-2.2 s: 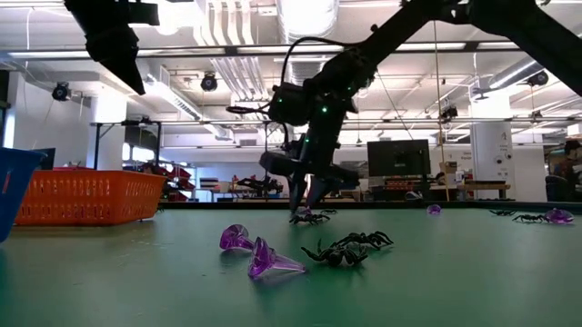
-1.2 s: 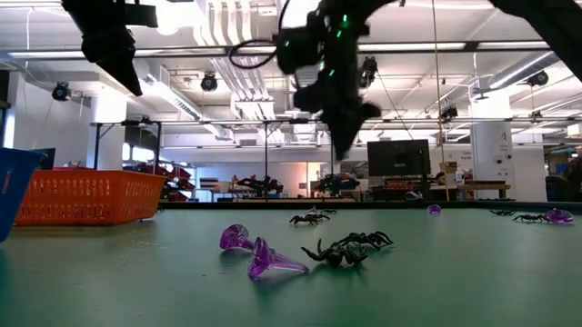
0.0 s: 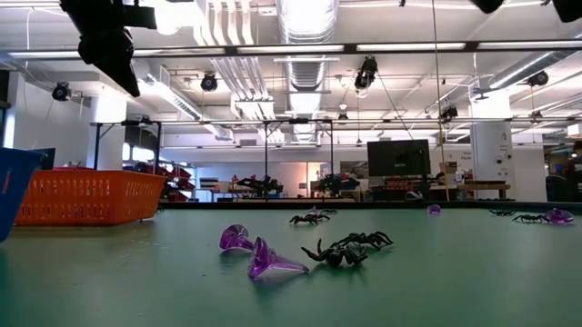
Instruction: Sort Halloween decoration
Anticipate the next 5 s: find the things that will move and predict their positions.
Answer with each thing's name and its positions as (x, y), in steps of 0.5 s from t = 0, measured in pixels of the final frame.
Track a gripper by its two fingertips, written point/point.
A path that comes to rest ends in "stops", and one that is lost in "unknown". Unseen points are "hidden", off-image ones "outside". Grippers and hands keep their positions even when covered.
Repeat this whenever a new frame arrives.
robot's left gripper: (138, 93)/(139, 96) (138, 95)/(137, 97) (137, 97)/(137, 98) (127, 116)/(131, 117) (135, 153)/(144, 153) (153, 178)/(160, 178) (140, 200)/(146, 201) (139, 208)/(145, 209) (147, 209)/(148, 209) (132, 196)/(132, 196) (156, 158)/(156, 158)
robot's right gripper: outside outside outside outside (505, 89)/(505, 90) (474, 104)/(474, 104) (472, 104)/(472, 105) (472, 104)/(472, 105) (472, 104)/(472, 104) (471, 105)/(471, 105) (403, 82)/(403, 83)

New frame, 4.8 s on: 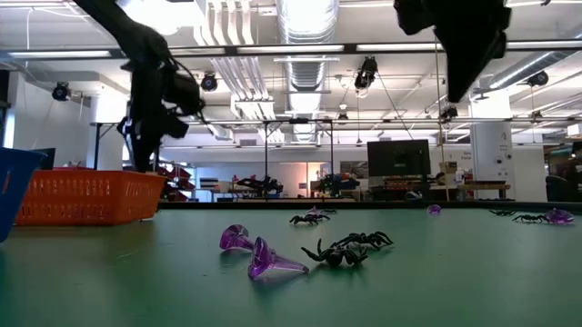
small white plastic toy: hidden (185, 202) (199, 208) (199, 208) (199, 208) (199, 208) (206, 203) (211, 156) (218, 98) (225, 70) (234, 60)
robot's left gripper: (141, 177)/(141, 177) (162, 136)/(162, 136) (195, 148)/(196, 147) (196, 192)/(200, 192) (193, 207)/(197, 207) (192, 214)/(194, 214) (201, 205)/(201, 205) (207, 160)/(207, 160) (209, 100)/(209, 100) (216, 79)/(215, 79) (228, 68)/(228, 68)
robot's right gripper: (456, 103)/(456, 103) (370, 69)/(370, 70) (361, 64)/(362, 65) (344, 39)/(345, 40) (345, 35)/(345, 36) (346, 33)/(347, 34) (345, 34)/(345, 35) (340, 43)/(341, 44) (313, 82)/(321, 88) (241, 16)/(247, 29) (237, 32)/(243, 43)

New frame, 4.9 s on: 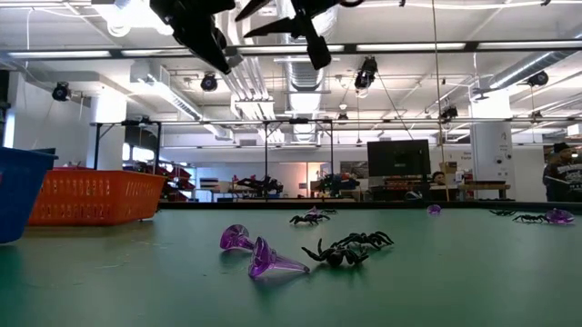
small white plastic toy: (234, 61) (236, 57) (237, 55) (237, 55) (238, 55) (238, 55) (246, 45) (344, 79) hidden hidden hidden
robot's left gripper: (227, 70)/(227, 70) (232, 65)/(232, 65) (233, 64)/(233, 64) (231, 65)/(231, 65) (233, 64)/(232, 64) (232, 64)/(232, 64) (228, 68)/(224, 64) (214, 76)/(209, 71) stops
robot's right gripper: (237, 25)/(243, 37) (240, 39)/(245, 50) (240, 40)/(246, 52) (241, 50)/(249, 65) (236, 54)/(243, 66) (235, 59)/(236, 60) (242, 48)/(242, 49) (345, 75)/(346, 76) (551, 42)/(552, 42) outside outside

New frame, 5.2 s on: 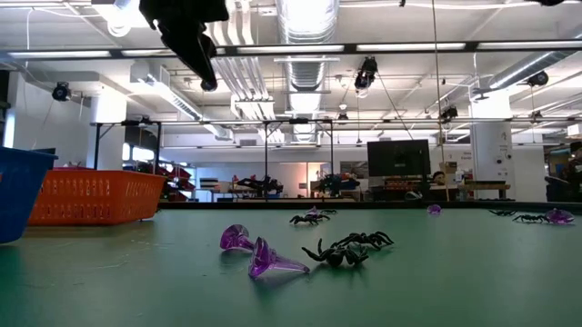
black toy spider: (307, 219) (307, 219) (307, 219) (307, 219) (308, 219) (310, 220) (288, 196) (193, 142) hidden hidden hidden
robot's left gripper: (214, 83)/(209, 78) (232, 133)/(227, 126) (278, 166)/(276, 160) (304, 200)/(304, 197) (304, 232)/(304, 230) (301, 240)/(301, 240) (290, 209)/(290, 209) (186, 151)/(186, 151) outside outside outside
robot's right gripper: outside (577, 97)/outside (563, 75)/(574, 74) (540, 67)/(549, 67) (541, 68)/(550, 68) (540, 69)/(549, 70) (533, 70)/(540, 70) (515, 68)/(522, 69) (504, 71)/(510, 71) stops

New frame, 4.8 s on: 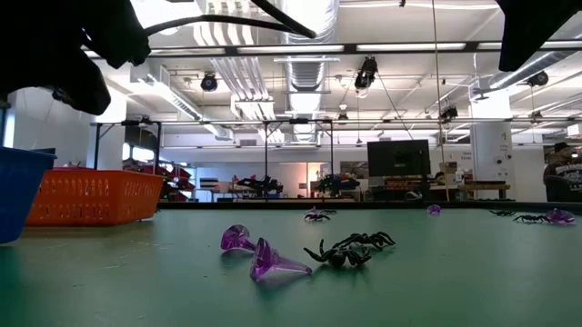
purple plastic gem ring: (434, 210) (434, 210) (434, 210) (434, 210) (434, 210) (434, 210) (434, 210) (434, 210) (434, 205) (415, 179) (336, 144)
robot's left gripper: outside outside (78, 49)/(65, 39) (79, 34)/(68, 27) (91, 24)/(80, 18) (99, 27)/(91, 22) (99, 28)/(91, 22) (99, 28)/(91, 22) (99, 28)/(92, 22) (95, 32)/(87, 27) (93, 30)/(84, 25)
robot's right gripper: (506, 72)/(510, 72) (489, 69)/(494, 69) (418, 73)/(424, 74) (415, 102)/(426, 102) (423, 154)/(433, 151) (426, 192)/(434, 188) (434, 207)/(442, 204) (434, 218)/(440, 216) (438, 209)/(438, 209) (417, 183)/(417, 183) (327, 140)/(327, 140)

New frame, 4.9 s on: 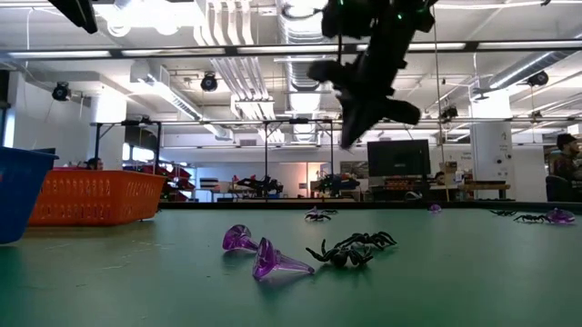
purple plastic gem ring: (348, 146) (285, 134) (215, 122) (173, 138) (138, 156) hidden hidden hidden hidden hidden hidden
robot's left gripper: (92, 31)/(84, 26) (96, 24)/(89, 19) (96, 23)/(88, 18) (95, 22)/(87, 17) (95, 22)/(87, 17) (96, 22)/(89, 17) (106, 26)/(99, 22) (123, 45)/(122, 45) (145, 107)/(149, 108) (165, 125)/(173, 125) (154, 172)/(166, 173)
robot's right gripper: (346, 150)/(347, 150) (283, 136)/(283, 136) (214, 121)/(214, 121) (156, 129)/(156, 129) (140, 151)/(141, 151) (134, 147)/(140, 152) (186, 106)/(194, 115) (272, 4)/(278, 11) outside outside (374, 6)/(376, 7)

